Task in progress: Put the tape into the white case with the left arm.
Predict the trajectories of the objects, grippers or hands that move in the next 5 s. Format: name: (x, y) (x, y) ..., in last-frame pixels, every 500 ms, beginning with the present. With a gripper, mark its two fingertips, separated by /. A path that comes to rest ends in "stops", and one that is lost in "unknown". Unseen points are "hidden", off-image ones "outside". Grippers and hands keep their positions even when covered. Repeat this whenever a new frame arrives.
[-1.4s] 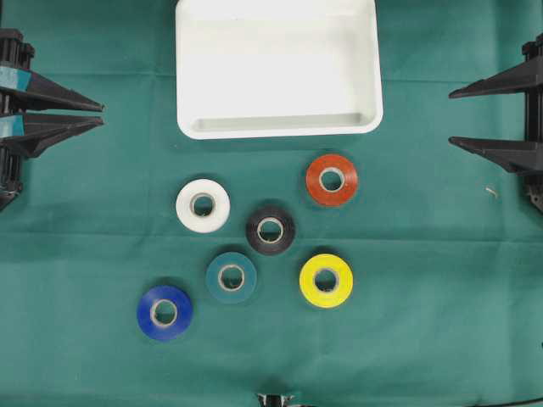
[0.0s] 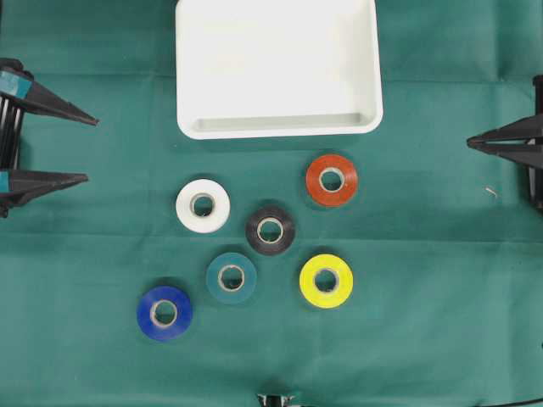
robot's left gripper: (92, 112)/(78, 186) (131, 122)/(119, 193) (172, 140)/(163, 205) (185, 145)/(176, 208) (185, 145)/(176, 208) (188, 154)/(180, 217) (208, 172)/(198, 233) (233, 189)/(221, 249) (267, 216)/(255, 275) (305, 246)/(290, 304) (329, 268)/(313, 325)
robot's right gripper: (478, 145)/(478, 145) (471, 156)/(471, 156) (472, 159)/(472, 159) (473, 160)/(473, 160) stops

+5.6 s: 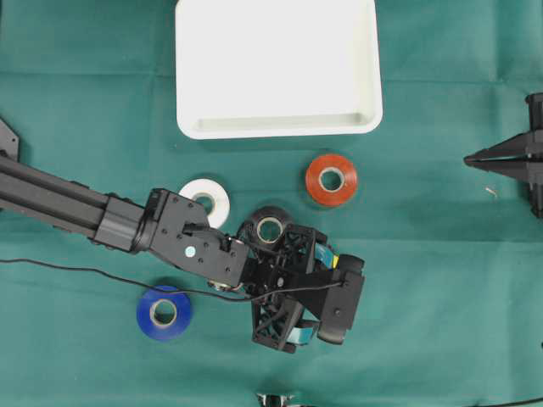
yellow tape roll: (326, 281) (326, 281) (325, 280) (319, 249) (313, 219) (307, 188) (262, 138) (235, 108) (229, 105) (224, 84) (223, 75)
robot's left gripper: (336, 277)/(320, 331) (333, 278)/(318, 329) (327, 296)/(323, 310) (326, 296)/(321, 310) (330, 273)/(325, 289) (311, 203)/(307, 219) (271, 145)/(269, 161) (239, 123)/(238, 138) (234, 114)/(234, 128) (229, 103)/(230, 143) (232, 110)/(231, 151)

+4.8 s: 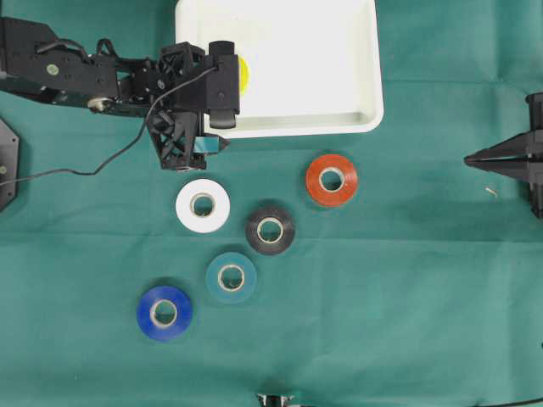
robot's left gripper: (230, 102)/(231, 143) (235, 127)/(231, 169) (217, 168)/(207, 210) (180, 178)/(167, 220) (170, 178)/(158, 220) (163, 216)/(144, 256) (153, 243)/(132, 282) (183, 275)/(160, 311) (190, 280)/(168, 315) (193, 281)/(171, 314) (186, 293)/(178, 305)

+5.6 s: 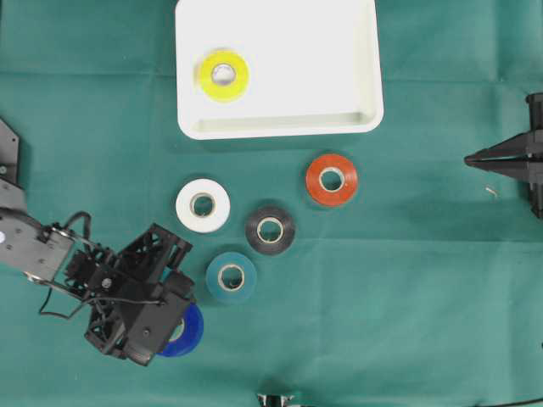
blue tape roll: (175, 328) (196, 236) (213, 147) (224, 77) (227, 44) (226, 35) stops
robot's left gripper: (193, 304)/(185, 318) (210, 217)/(206, 233) (221, 116)/(219, 132) (227, 40)/(229, 55) (230, 6)/(233, 21) (227, 6)/(230, 21) outside/(220, 45) (212, 19)/(217, 68) (217, 84)/(213, 135) (201, 138)/(190, 188) (174, 154)/(162, 204)

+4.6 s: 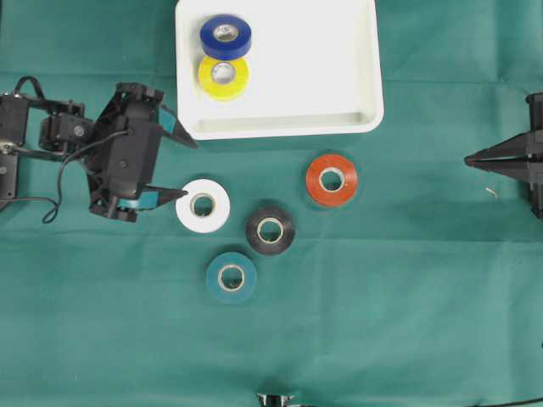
black tape roll: (270, 230) (270, 230) (270, 230) (270, 230) (270, 230) (270, 230) (270, 230) (270, 230) (269, 228) (268, 227) (268, 205)
robot's left gripper: (197, 144)/(185, 195) (172, 154)/(159, 204) (174, 155)/(162, 206) (199, 176)/(185, 224) (253, 190)/(238, 237) (274, 188)/(262, 234) (276, 191)/(267, 236) (284, 189)/(275, 233) (283, 194)/(276, 229) (278, 205)/(276, 218) (276, 217)/(273, 230)

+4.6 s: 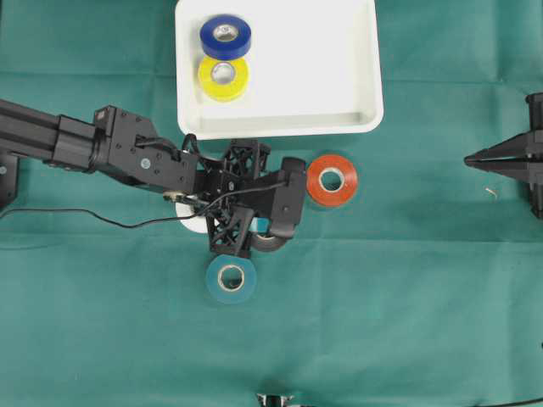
black tape roll: (267, 227) (268, 200) (269, 172) (267, 120) (269, 87) (270, 88) (270, 94) stops
robot's left gripper: (277, 206)/(275, 218) (274, 216)/(271, 229) (277, 172)/(276, 185) (274, 87)/(274, 100) (275, 59)/(276, 72) (275, 59)/(276, 73) (264, 51)/(267, 94) (267, 54)/(270, 98) (240, 79)/(239, 125) (202, 105)/(198, 153) (164, 121)/(158, 170)

